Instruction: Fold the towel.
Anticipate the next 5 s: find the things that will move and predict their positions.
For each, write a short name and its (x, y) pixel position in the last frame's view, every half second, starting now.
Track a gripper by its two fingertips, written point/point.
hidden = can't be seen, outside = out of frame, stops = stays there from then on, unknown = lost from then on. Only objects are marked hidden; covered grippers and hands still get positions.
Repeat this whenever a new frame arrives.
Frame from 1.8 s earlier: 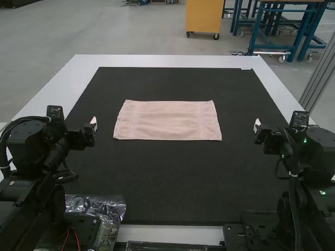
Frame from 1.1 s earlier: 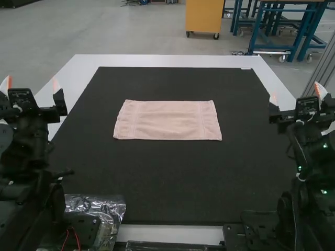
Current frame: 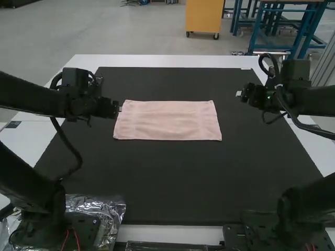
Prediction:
robot's left gripper: (100, 108)/(121, 109) (110, 120)/(128, 119) (111, 116)/(129, 115) (110, 114)/(127, 114) (112, 113)/(128, 113) (122, 112)/(122, 112) (121, 105)/(121, 105) (118, 105)/(118, 105) (114, 113)/(114, 113) (102, 127)/(119, 128) (92, 113)/(111, 113)
robot's right gripper: (239, 96)/(259, 100) (220, 111)/(239, 112) (207, 110)/(224, 109) (204, 112)/(220, 110) (204, 110)/(220, 108) (213, 109)/(213, 109) (214, 105)/(214, 105) (219, 103)/(219, 103) (220, 114)/(220, 114) (212, 130)/(224, 129) (209, 125)/(225, 124)

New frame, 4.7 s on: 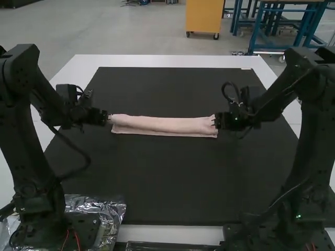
pink towel: (164, 125) (164, 125) (164, 125) (165, 125) (175, 122) (170, 121) (162, 120) (157, 121) stops
robot's left gripper: (92, 118)/(111, 118) (93, 115)/(111, 114) (95, 118)/(111, 112) (96, 118)/(111, 112) (91, 117)/(108, 114) (88, 113)/(106, 111) (87, 111)/(106, 110) (87, 111)/(106, 110) (87, 111)/(106, 110) (88, 113)/(106, 111) (89, 102)/(108, 102)
robot's right gripper: (211, 126)/(225, 125) (206, 126)/(223, 124) (205, 126)/(222, 125) (207, 128)/(207, 128) (223, 112)/(223, 112) (183, 112)/(183, 112) (160, 112)/(160, 112) (146, 115)/(148, 115) (137, 107)/(138, 107) (146, 106)/(146, 106) (149, 117)/(149, 117)

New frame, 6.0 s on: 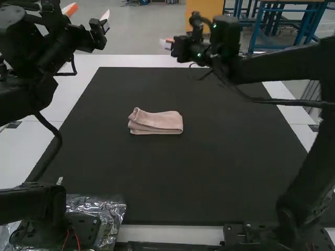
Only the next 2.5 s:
robot's left gripper: (81, 13)/(109, 17) (26, 3)/(65, 10) outside/(41, 18) (55, 78)/(89, 84) (71, 115)/(99, 117) (71, 116)/(99, 117)
robot's right gripper: (161, 42)/(168, 41) outside outside (273, 85)/(310, 81) (254, 126)/(283, 122) (254, 127)/(283, 121)

